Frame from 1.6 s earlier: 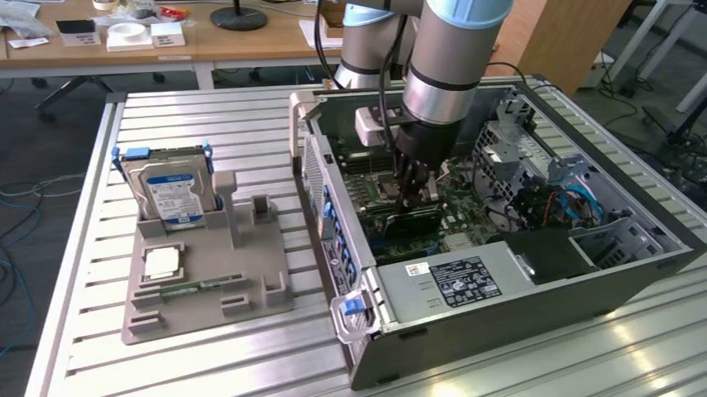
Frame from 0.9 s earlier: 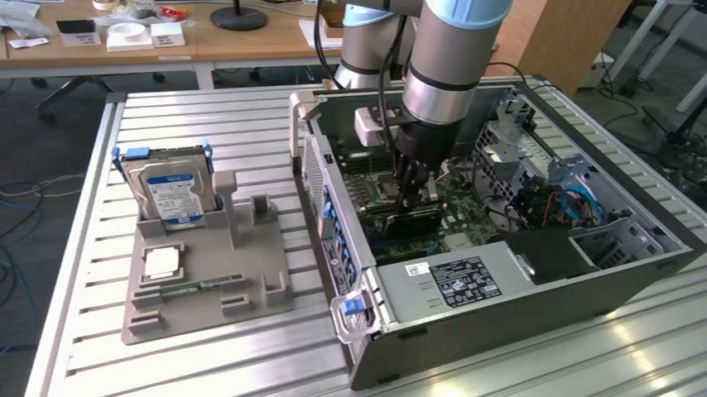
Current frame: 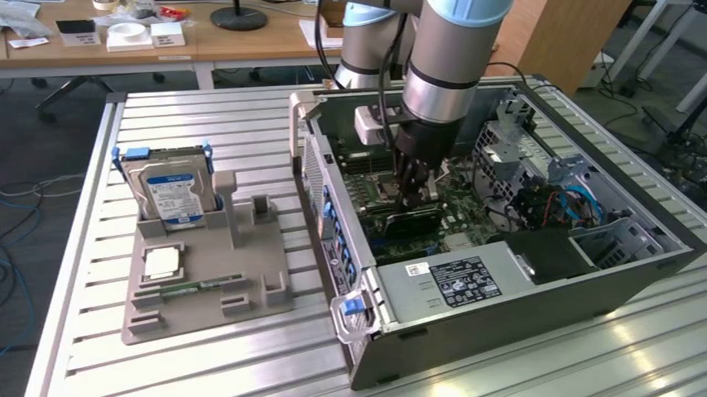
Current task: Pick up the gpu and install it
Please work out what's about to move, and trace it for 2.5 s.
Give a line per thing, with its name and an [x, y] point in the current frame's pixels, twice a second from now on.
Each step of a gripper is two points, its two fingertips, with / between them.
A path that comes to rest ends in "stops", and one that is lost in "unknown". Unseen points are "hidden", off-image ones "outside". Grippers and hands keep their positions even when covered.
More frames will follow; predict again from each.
black robot gripper: [404, 212]/[402, 207] [405, 207]/[403, 203] [407, 201]/[404, 197] [409, 195]/[407, 191] [410, 191]/[408, 186] [412, 186]/[410, 182]

